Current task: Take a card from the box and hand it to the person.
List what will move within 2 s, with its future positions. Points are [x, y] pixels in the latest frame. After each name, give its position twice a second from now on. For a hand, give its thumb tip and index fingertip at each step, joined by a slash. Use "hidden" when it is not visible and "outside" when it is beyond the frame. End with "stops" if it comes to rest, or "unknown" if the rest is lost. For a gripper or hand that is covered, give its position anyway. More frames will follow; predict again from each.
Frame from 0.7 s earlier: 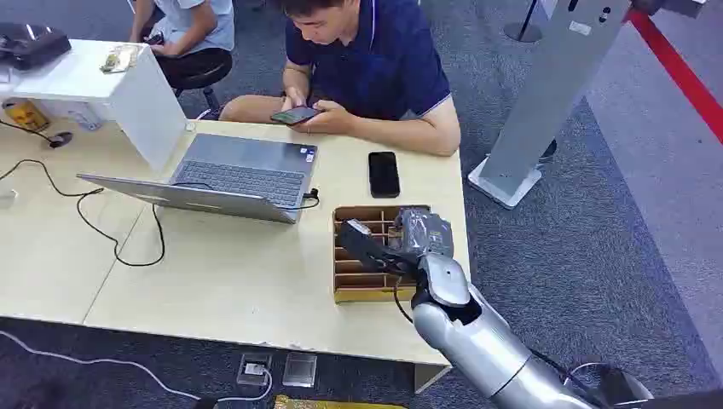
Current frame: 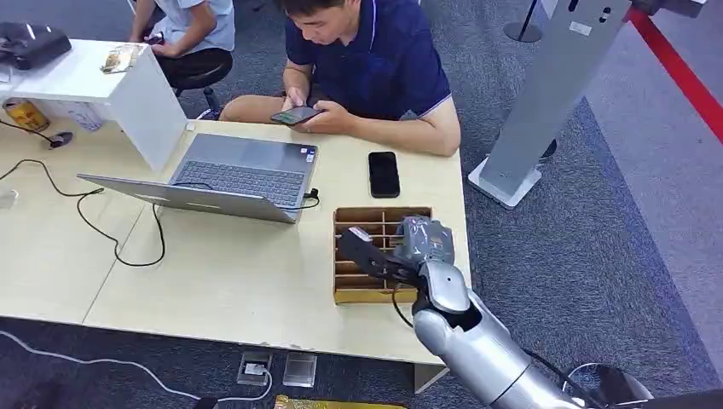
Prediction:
small thin card: hidden [403, 238] [402, 227] [392, 186] [381, 150]
grey robot hand: [396, 244]/[400, 229] [401, 244]/[406, 232] [397, 230]/[401, 219] [384, 188]/[388, 176] [374, 155]/[377, 141]
human hand on the left: [298, 106]/[284, 111] [299, 106]/[284, 111] [316, 106]/[307, 126] [362, 134]/[357, 156] [380, 145]/[378, 163]

